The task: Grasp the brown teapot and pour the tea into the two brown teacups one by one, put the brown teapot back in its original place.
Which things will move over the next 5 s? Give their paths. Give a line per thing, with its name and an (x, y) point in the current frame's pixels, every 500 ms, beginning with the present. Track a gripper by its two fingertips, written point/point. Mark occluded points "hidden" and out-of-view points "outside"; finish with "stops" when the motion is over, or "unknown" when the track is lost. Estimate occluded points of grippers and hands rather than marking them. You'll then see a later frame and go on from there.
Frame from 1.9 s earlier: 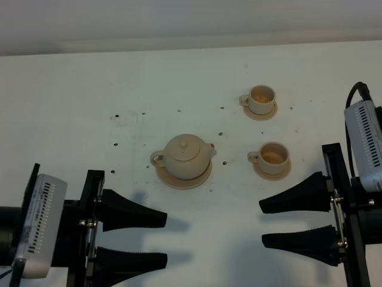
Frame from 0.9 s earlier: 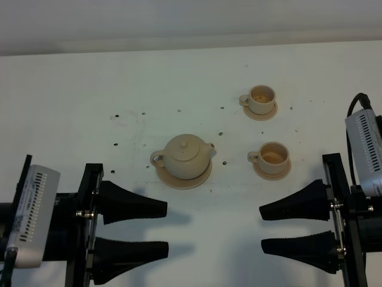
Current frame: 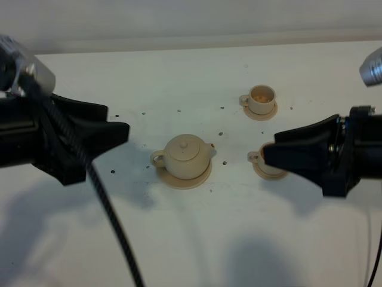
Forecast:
left gripper: (107, 114)/(128, 132) (101, 109)/(115, 120) (122, 62)/(136, 77) (146, 48)/(157, 60) (175, 58)/(190, 68) (183, 73)/(199, 86) (191, 89)/(208, 104) (191, 93)/(204, 109) (184, 91)/(191, 106) (165, 100)/(169, 115) (162, 113)/(166, 129)
right gripper: (275, 139)/(264, 155) (334, 135)/(338, 145) outside outside outside outside outside outside outside outside outside

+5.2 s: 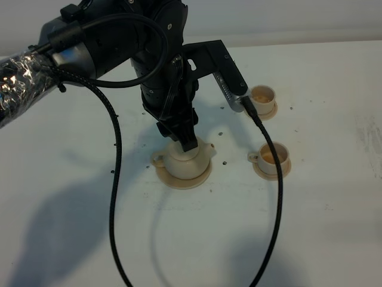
left gripper: (161, 118)/(165, 134) (142, 131)/(145, 147) (129, 135)/(131, 152) (131, 140)/(131, 156) (143, 142)/(143, 157) (145, 142)/(145, 158) (148, 144)/(148, 158) (150, 147)/(150, 159) (155, 154)/(155, 158) stops

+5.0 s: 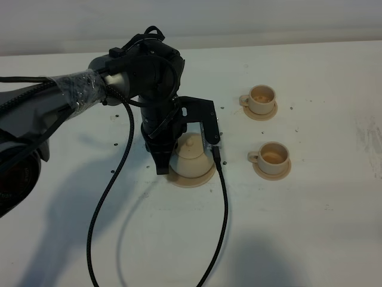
brown teapot: (190, 155) (192, 150) (204, 135) (219, 120) (229, 122) (233, 114) (239, 111) (247, 113) (254, 115) stops
left gripper: (158, 154)/(158, 158) (161, 146)/(161, 150) (174, 130)/(173, 134) (191, 113)/(190, 117) (202, 113)/(200, 117) (206, 105)/(204, 109) (214, 100)/(212, 104) (225, 99)/(223, 102) (234, 97)/(232, 100) (237, 95)/(234, 98) (239, 95)/(236, 97)

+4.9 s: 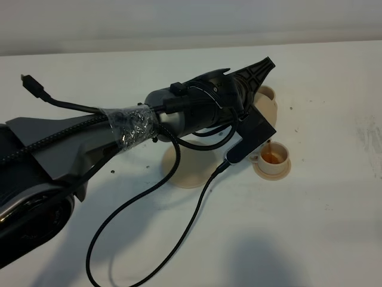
brown teapot: (254, 115) (255, 114) (255, 113) (256, 112) (260, 111) (262, 110) (258, 115) (247, 134) (236, 153) (229, 161) (225, 98)
left gripper: (238, 95)/(235, 97) (239, 94)/(236, 96) (240, 92)/(237, 95) (242, 91)/(239, 94) (247, 90)/(244, 92) (247, 90)/(244, 92) (240, 96)/(237, 99) (221, 122)/(219, 125) (202, 148)/(201, 152) (196, 159)/(196, 164) (194, 96)/(194, 100)

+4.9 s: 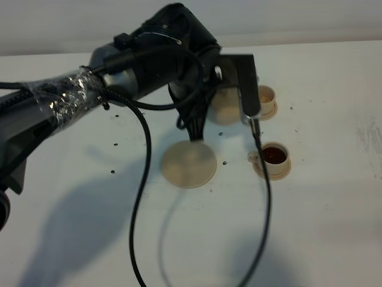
brown teapot: (225, 102) (222, 78) (229, 74) (235, 67) (240, 67) (241, 64) (243, 61) (245, 60) stops
left gripper: (193, 100)/(194, 105) (196, 75)/(196, 79) (204, 68)/(203, 72) (211, 58)/(210, 63) (219, 55)/(217, 58) (222, 49)/(219, 52) (226, 45)/(223, 48) (228, 43)/(225, 46) (229, 41)/(226, 44) (230, 41)/(227, 44) (232, 41)/(229, 44)

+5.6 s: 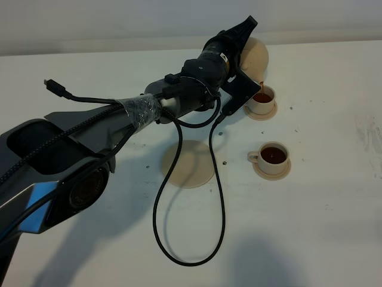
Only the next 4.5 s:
brown teapot: (248, 60) (248, 62) (248, 62) (249, 62) (251, 59) (248, 62) (238, 67) (225, 80) (214, 114) (199, 142)
left gripper: (235, 41)/(232, 44) (235, 44)/(232, 46) (235, 43)/(232, 45) (237, 43)/(234, 45) (237, 41)/(234, 44) (230, 46)/(228, 49) (214, 58)/(213, 62) (196, 81)/(197, 85) (183, 125)/(186, 129) (176, 157)/(180, 160)

